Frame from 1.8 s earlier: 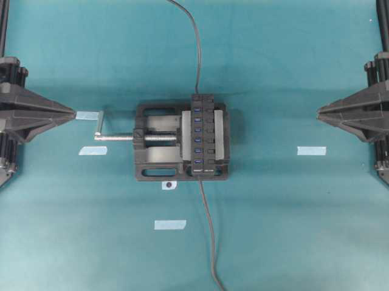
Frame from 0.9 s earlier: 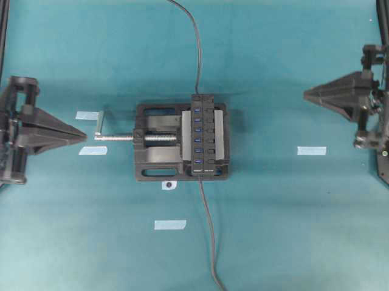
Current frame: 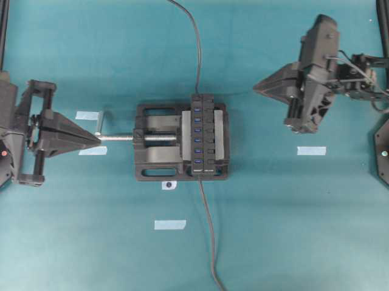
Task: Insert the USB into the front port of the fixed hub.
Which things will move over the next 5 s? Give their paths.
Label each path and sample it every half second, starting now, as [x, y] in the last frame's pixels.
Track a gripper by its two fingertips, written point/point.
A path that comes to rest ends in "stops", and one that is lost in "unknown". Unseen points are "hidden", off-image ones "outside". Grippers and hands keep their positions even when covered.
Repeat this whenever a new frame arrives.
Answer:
robot's left gripper: [103, 143]/[103, 145] [105, 145]/[105, 146] [105, 145]/[104, 146] [104, 145]/[104, 146] [104, 145]/[104, 146] [104, 145]/[104, 146] [104, 145]/[104, 146] [104, 145]/[104, 146] [104, 145]/[104, 146] [103, 144]/[103, 146] [92, 142]/[92, 143]
robot's right gripper: [256, 88]/[256, 88] [236, 90]/[236, 90] [216, 92]/[216, 92] [211, 93]/[211, 93] [204, 106]/[212, 77] [196, 107]/[205, 73] [191, 110]/[199, 77] [189, 109]/[195, 82] [193, 100]/[194, 95] [192, 98]/[192, 95] [189, 96]/[190, 92]

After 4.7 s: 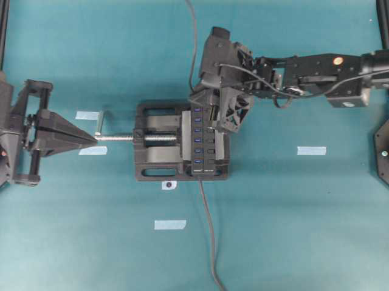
black USB plug with cable: [194, 97] [194, 108] [194, 120] [193, 140] [196, 153] [196, 158] stops
robot's left gripper: [100, 143]/[100, 145] [90, 142]/[90, 143] stops
robot's right gripper: [190, 97]/[191, 94] [190, 102]/[191, 98] [192, 119]/[193, 115] [191, 141]/[191, 137] [196, 151]/[196, 147] [195, 156]/[195, 153] [195, 159]/[195, 155] [195, 159]/[195, 156] [196, 159]/[196, 155] [197, 159]/[197, 155] [199, 158]/[199, 155]

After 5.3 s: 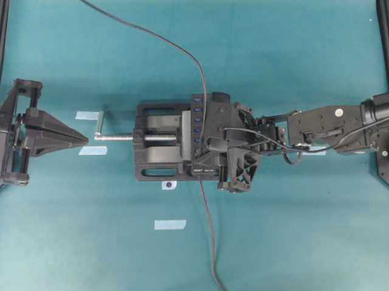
robot's right gripper: [199, 159]/[199, 155] [199, 162]/[199, 159] [200, 164]/[201, 160] [200, 167]/[201, 158] [199, 180]/[202, 150] [199, 178]/[202, 148] [202, 172]/[206, 141] [211, 169]/[215, 137] [220, 163]/[223, 130] [230, 160]/[233, 127] [233, 162]/[235, 129]

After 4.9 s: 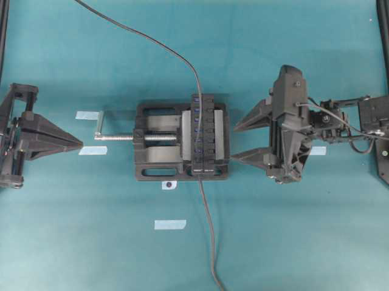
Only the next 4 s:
robot's left gripper: [85, 146]/[85, 148] [84, 146]/[83, 148] [76, 145]/[76, 147] [75, 145]/[74, 146] stops
robot's right gripper: [232, 160]/[234, 127] [235, 165]/[237, 132] [239, 166]/[240, 132] [239, 165]/[240, 132] [241, 166]/[242, 133] stops

